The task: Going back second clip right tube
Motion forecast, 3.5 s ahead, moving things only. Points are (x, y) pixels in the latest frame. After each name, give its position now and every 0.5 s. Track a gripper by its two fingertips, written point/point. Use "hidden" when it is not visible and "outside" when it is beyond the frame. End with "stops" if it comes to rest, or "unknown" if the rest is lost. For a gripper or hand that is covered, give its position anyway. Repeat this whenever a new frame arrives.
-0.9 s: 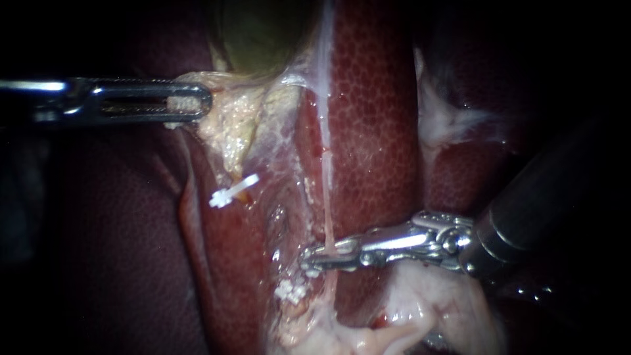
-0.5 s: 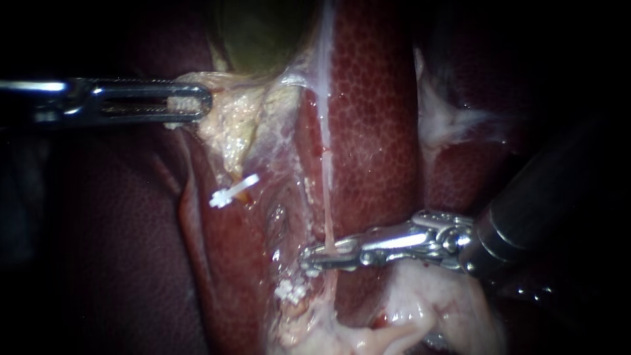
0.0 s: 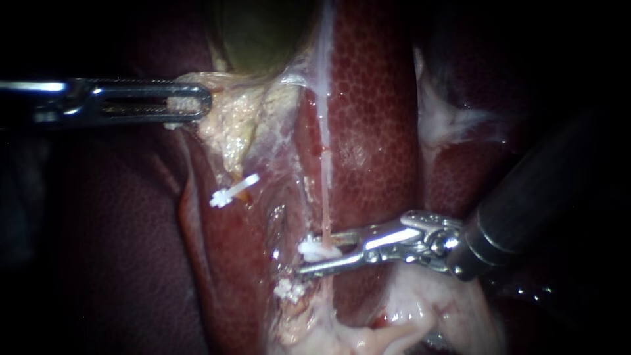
white surgical clip: (319, 250) (321, 257) (321, 261) stops
gallbladder with clipped duct: (248, 75) (248, 75) (248, 75) (248, 75) (248, 75) (256, 80) (263, 84) (265, 86)
left gripper: (212, 103)/(208, 97) (211, 103)/(207, 97) (211, 104)/(207, 98) (211, 104)/(207, 98) (210, 105)/(206, 99) (231, 119)/(227, 113) (251, 130)/(247, 124) (262, 133)/(258, 127)
right gripper: (308, 238)/(296, 273) (322, 234)/(317, 273) (339, 217)/(337, 261) (349, 202)/(349, 251) (372, 181)/(376, 242) (374, 176)/(379, 238) stops

